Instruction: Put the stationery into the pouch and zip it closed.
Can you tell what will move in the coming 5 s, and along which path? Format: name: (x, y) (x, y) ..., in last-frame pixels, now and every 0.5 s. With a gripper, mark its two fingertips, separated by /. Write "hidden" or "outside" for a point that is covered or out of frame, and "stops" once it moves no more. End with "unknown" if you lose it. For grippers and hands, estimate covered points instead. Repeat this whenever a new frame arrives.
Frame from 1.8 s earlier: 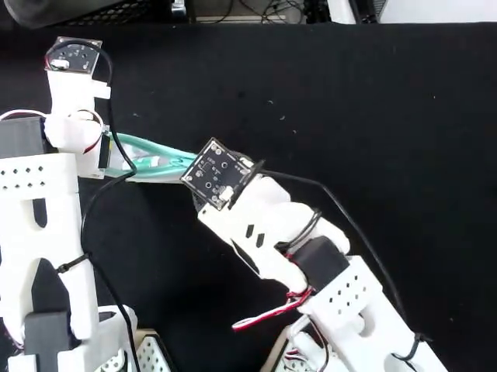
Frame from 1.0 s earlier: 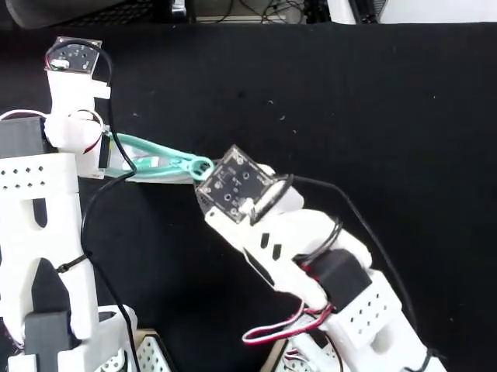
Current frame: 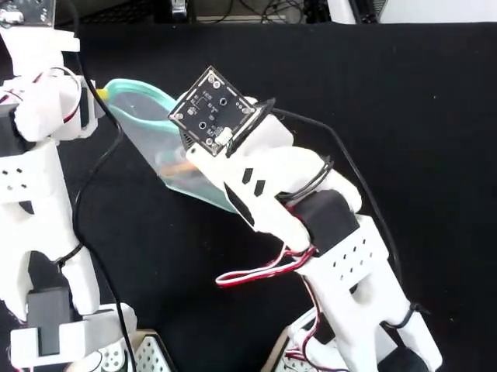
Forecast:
teal mesh zipper pouch: (174, 147) (168, 152) (161, 156) (157, 159) (157, 159) (156, 159) (163, 166) (172, 169) (159, 170) (163, 173) (164, 175)
left gripper: (71, 95)/(107, 94) (72, 120)/(110, 116) (73, 145)/(113, 138) (80, 161)/(123, 156) (96, 162)/(145, 168) (106, 155)/(155, 171) (105, 146)/(135, 157) (107, 151)/(111, 151) (98, 179)/(149, 188) (113, 183)/(163, 196) (132, 185)/(179, 205)
right gripper: (178, 122)/(182, 118) (170, 128)/(174, 124) (162, 134)/(166, 130) (157, 137)/(161, 133) (157, 137)/(161, 133) (157, 137)/(161, 133) (157, 138)/(161, 134) (157, 139)/(161, 135) (159, 144)/(163, 140) (167, 151)/(171, 148) (170, 155)/(174, 151)

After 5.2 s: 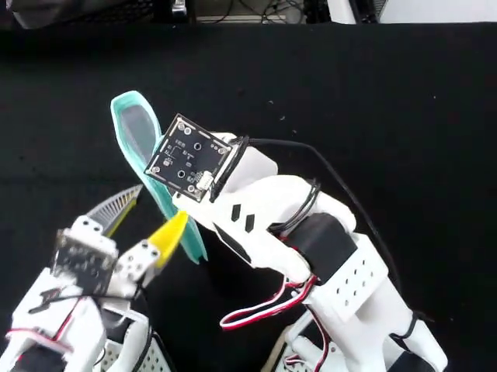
teal mesh zipper pouch: (162, 176) (163, 175) (161, 172) (158, 169) (157, 167) stops
left gripper: (143, 184)/(187, 210) (139, 167)/(178, 192) (139, 165)/(169, 182) (140, 165)/(159, 172) (139, 166)/(152, 168) (137, 167)/(150, 168) stops
right gripper: (168, 154)/(172, 150) (168, 157)/(172, 153) (169, 151)/(173, 147) (170, 143)/(175, 139) (173, 145)/(182, 133) (178, 158)/(197, 129) (171, 176)/(194, 139) (158, 185)/(178, 150) (154, 174)/(171, 147) (149, 163)/(164, 143) (150, 159)/(166, 137)

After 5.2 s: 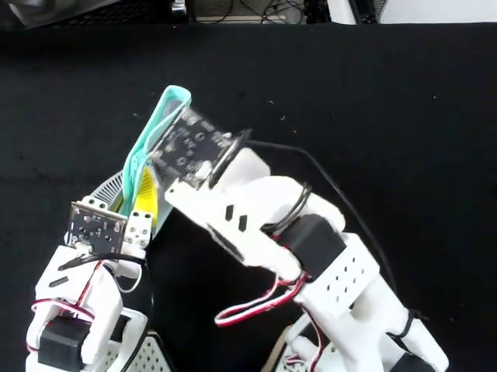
right gripper: (151, 157)/(167, 135) (148, 161)/(163, 141) (146, 164)/(159, 147) (145, 162)/(162, 141) (145, 161)/(166, 135) (143, 169)/(159, 141) (154, 156)/(163, 138) (159, 148)/(168, 130) (148, 153)/(168, 122) (144, 155)/(163, 128) (148, 148)/(155, 138)

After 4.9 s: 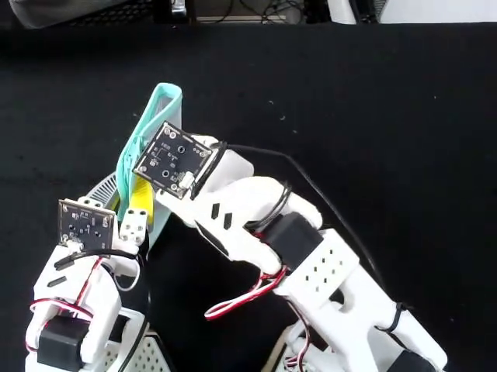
teal mesh zipper pouch: (149, 166) (151, 166) (150, 166) (150, 166) (151, 166) (148, 166) (145, 166) (143, 167) stops
left gripper: (127, 166)/(140, 165) (129, 166)/(142, 166) (127, 166)/(141, 165) (127, 166)/(141, 165) (128, 165)/(142, 165) (126, 166)/(139, 164) (121, 166)/(134, 164) (118, 166)/(131, 164) (115, 168)/(128, 166) (111, 172)/(123, 170) (115, 172)/(127, 170)
right gripper: (147, 150)/(155, 139) (147, 158)/(157, 139) (142, 158)/(156, 136) (149, 144)/(161, 126) (171, 124)/(179, 109) (179, 118)/(190, 105) (149, 148)/(168, 124) (130, 168)/(145, 138) (127, 167)/(139, 138) (125, 158)/(139, 132) (127, 156)/(144, 127)

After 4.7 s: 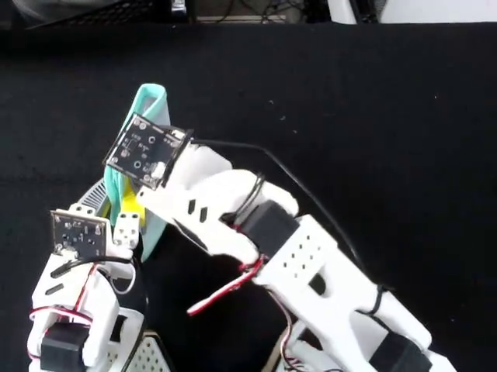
right gripper: (127, 155)/(142, 129) (127, 157)/(145, 125) (125, 159)/(141, 129) (124, 162)/(137, 134) (121, 166)/(133, 141) (120, 164)/(133, 139) (118, 160)/(132, 136) (120, 154)/(133, 130) (122, 155)/(133, 132) (120, 160)/(131, 138) (119, 162)/(130, 139)

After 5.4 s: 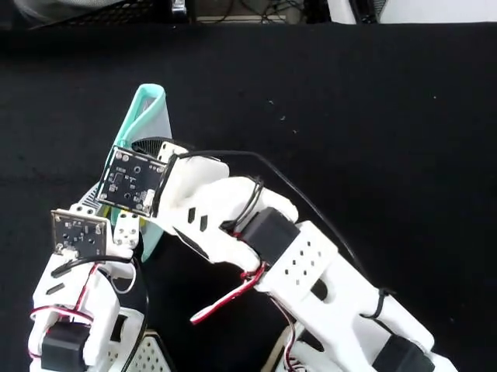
teal mesh zipper pouch: (140, 169) (139, 169) (139, 169) (143, 168) (148, 167) (153, 166) stops
left gripper: (113, 172)/(126, 170) (112, 172)/(125, 170) (113, 173)/(126, 171) (118, 173)/(131, 171) (125, 173)/(138, 172) (132, 173)/(145, 172) stops
right gripper: (122, 167)/(131, 145) (120, 162)/(130, 140) (121, 159)/(132, 136) (132, 154)/(144, 130) (150, 148)/(160, 123) (167, 142)/(177, 117) (163, 160)/(178, 128) (148, 172)/(164, 138) (143, 168)/(157, 135) (143, 162)/(155, 131) (144, 155)/(153, 127)

